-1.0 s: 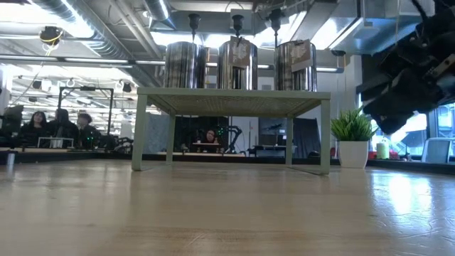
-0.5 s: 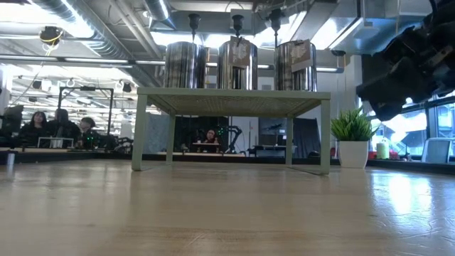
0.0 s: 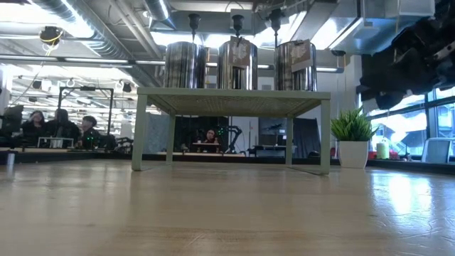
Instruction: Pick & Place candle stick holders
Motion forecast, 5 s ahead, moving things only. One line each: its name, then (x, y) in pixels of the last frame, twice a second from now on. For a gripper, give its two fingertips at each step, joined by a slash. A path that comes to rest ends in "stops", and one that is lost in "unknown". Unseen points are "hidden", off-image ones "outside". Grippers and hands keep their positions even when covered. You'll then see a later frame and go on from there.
robot's left gripper: outside outside outside outside outside outside outside outside outside (118, 27)/(118, 27) (121, 61)/(121, 61)
robot's right gripper: (361, 82)/(361, 82) (357, 85)/(357, 85) (353, 87)/(353, 87) stops

